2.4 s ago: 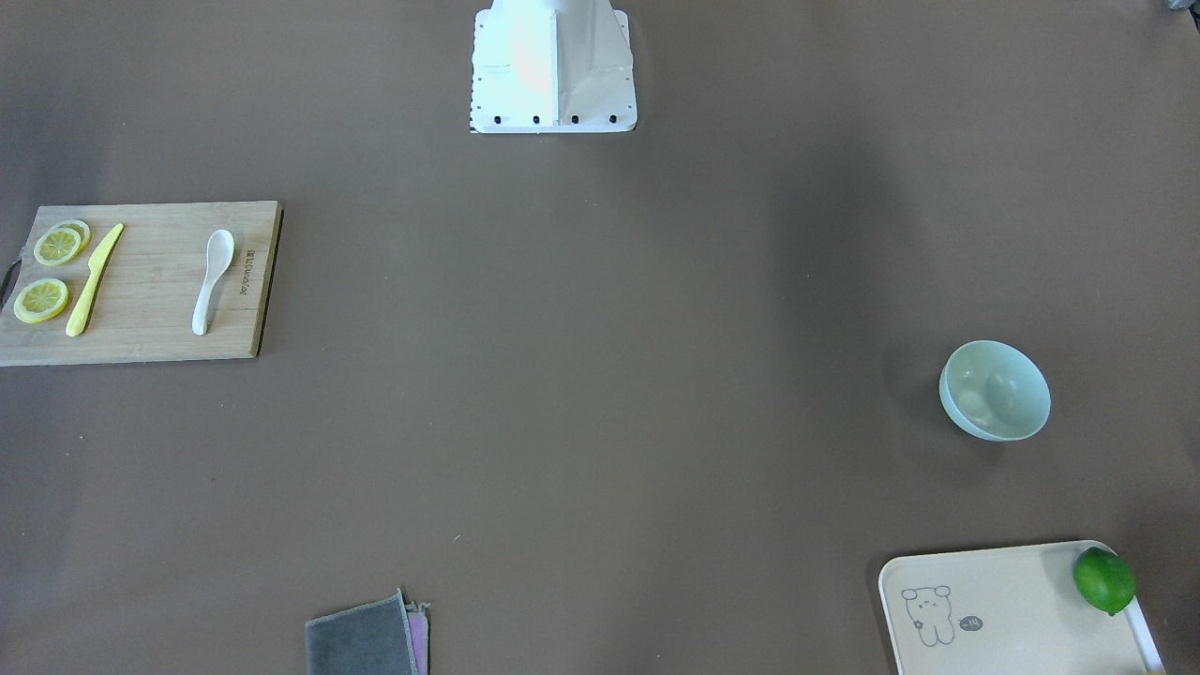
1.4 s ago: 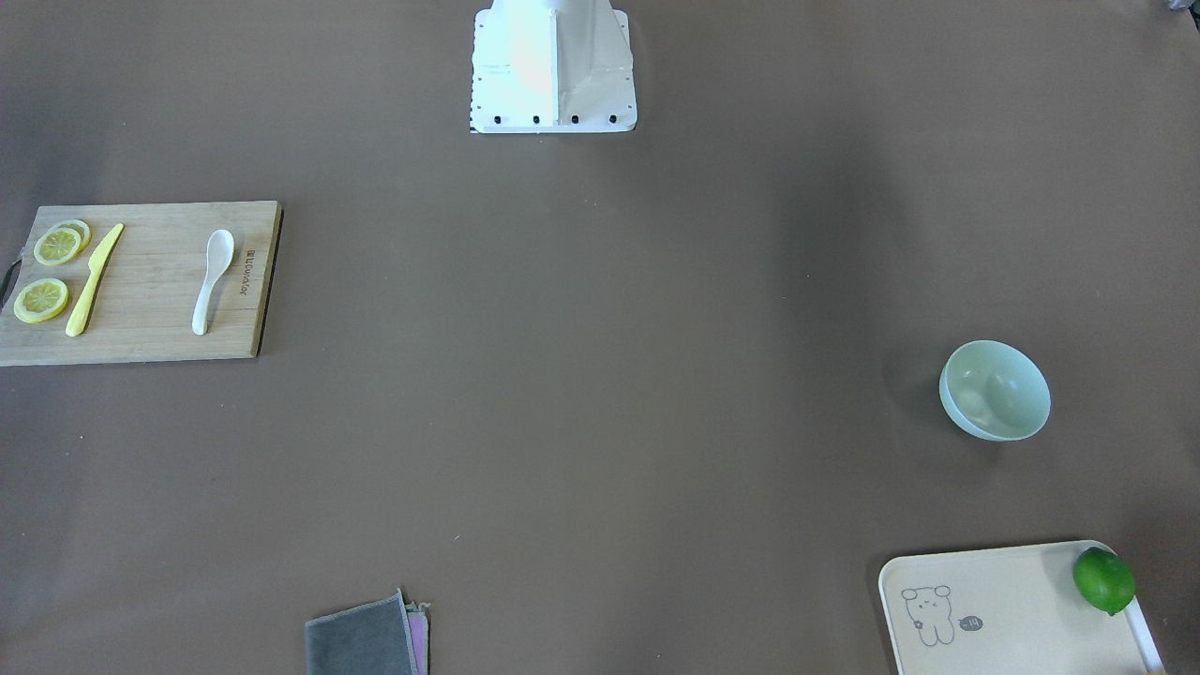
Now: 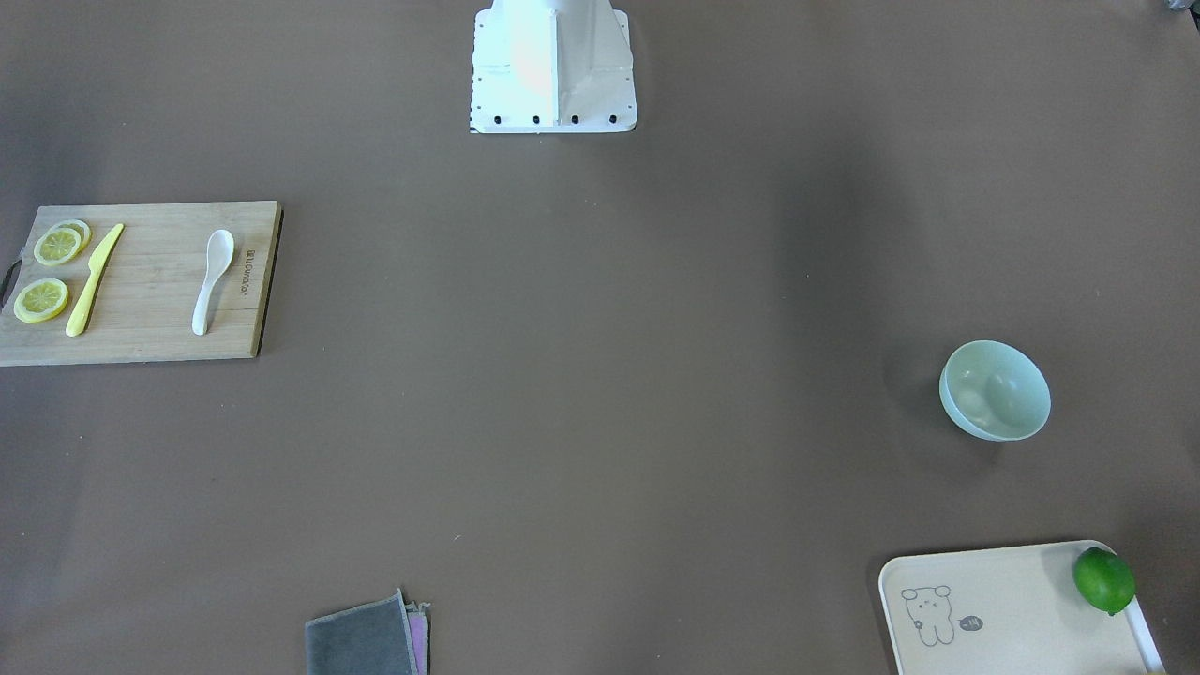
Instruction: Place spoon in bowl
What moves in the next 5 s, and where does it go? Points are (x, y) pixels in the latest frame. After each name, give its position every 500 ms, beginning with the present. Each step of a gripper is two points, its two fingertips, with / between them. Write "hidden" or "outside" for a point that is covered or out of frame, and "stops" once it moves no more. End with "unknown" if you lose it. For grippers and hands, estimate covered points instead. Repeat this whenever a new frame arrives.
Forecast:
light green bowl: (994, 390) (994, 390) (994, 390) (994, 390) (991, 389) (987, 388) (982, 387) (960, 403) (852, 398) (686, 373) (567, 354)
robot's left gripper: outside outside outside/(1153, 318) (1132, 373)/(1068, 362) (1086, 386)/(1025, 377) (1066, 386)/(1009, 378) (1028, 388)/(1024, 387) (981, 414)/(978, 414) (791, 410)/(788, 410) (649, 358)/(646, 359) (614, 344)/(611, 344)

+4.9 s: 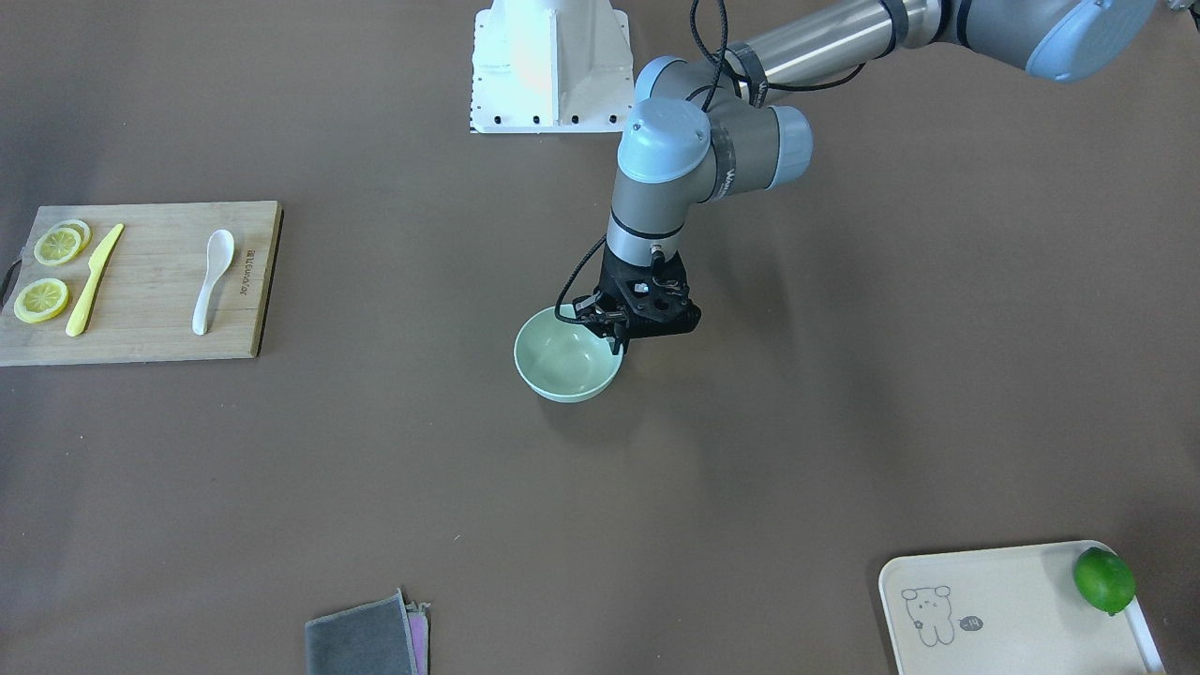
white spoon: (212, 276) (212, 276) (212, 276) (212, 276) (212, 276) (212, 276) (214, 271) (217, 266) (254, 269) (370, 300) (469, 376)
robot's left gripper: (620, 346)/(617, 347) (618, 343)/(599, 344) (724, 379)/(651, 375) (896, 410)/(816, 403) (982, 417)/(901, 414) (983, 420)/(902, 417) (981, 422)/(899, 417) (980, 422)/(899, 418) (981, 422)/(900, 418) (989, 436)/(909, 432) (998, 444)/(919, 443)
robot's right gripper: outside outside outside (13, 315)/outside (143, 322)/(77, 331) (221, 306)/(160, 311) (239, 299)/(193, 302) (228, 300)/(217, 301) (242, 282)/(231, 283) (365, 324)/(352, 324) (481, 423)/(466, 422)

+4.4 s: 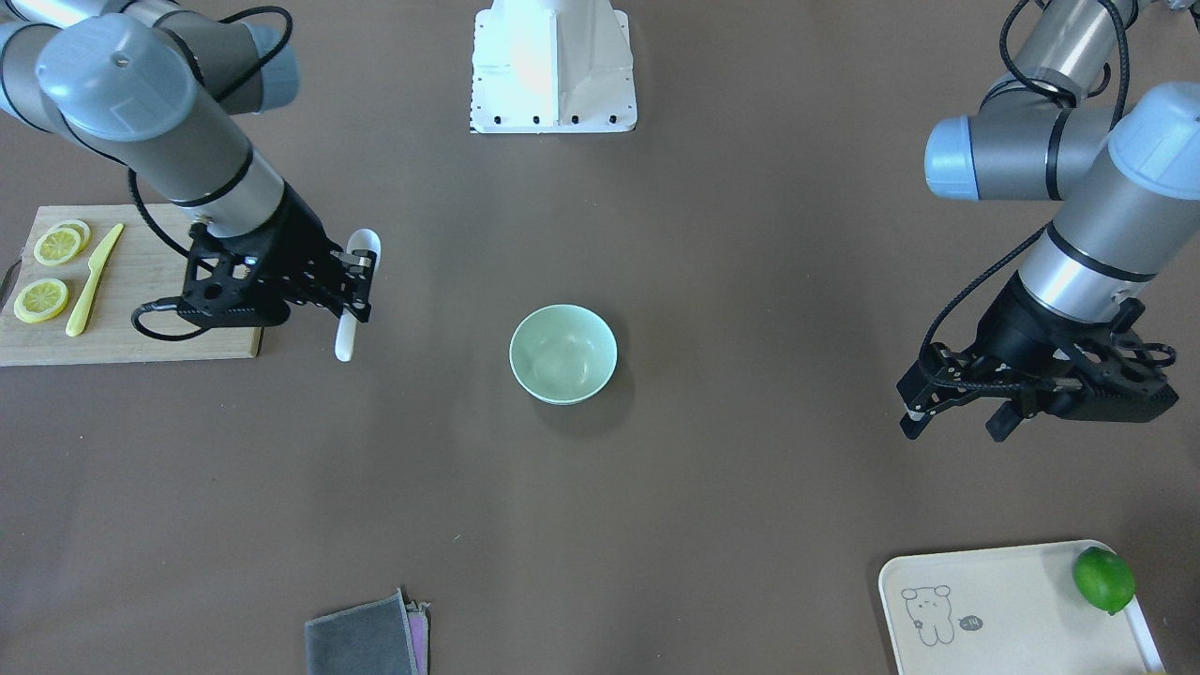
white spoon: (356, 289) (455, 365) (534, 391) (571, 383) stops
robot's left gripper: (987, 433)/(907, 430) (996, 443)/(918, 442) (1021, 453)/(943, 455) (1058, 457)/(982, 462) (1064, 465)/(987, 470) (1063, 476)/(985, 482) (1143, 498)/(1050, 489) outside/(1122, 485) outside/(1188, 438) outside outside
robot's right gripper: (347, 310)/(334, 310) (465, 412)/(451, 411) (562, 425)/(548, 425) (583, 416)/(569, 417) (574, 408)/(560, 409) (601, 398)/(541, 404) (471, 448)/(387, 464) (266, 474)/(179, 482) (69, 429)/outside outside outside

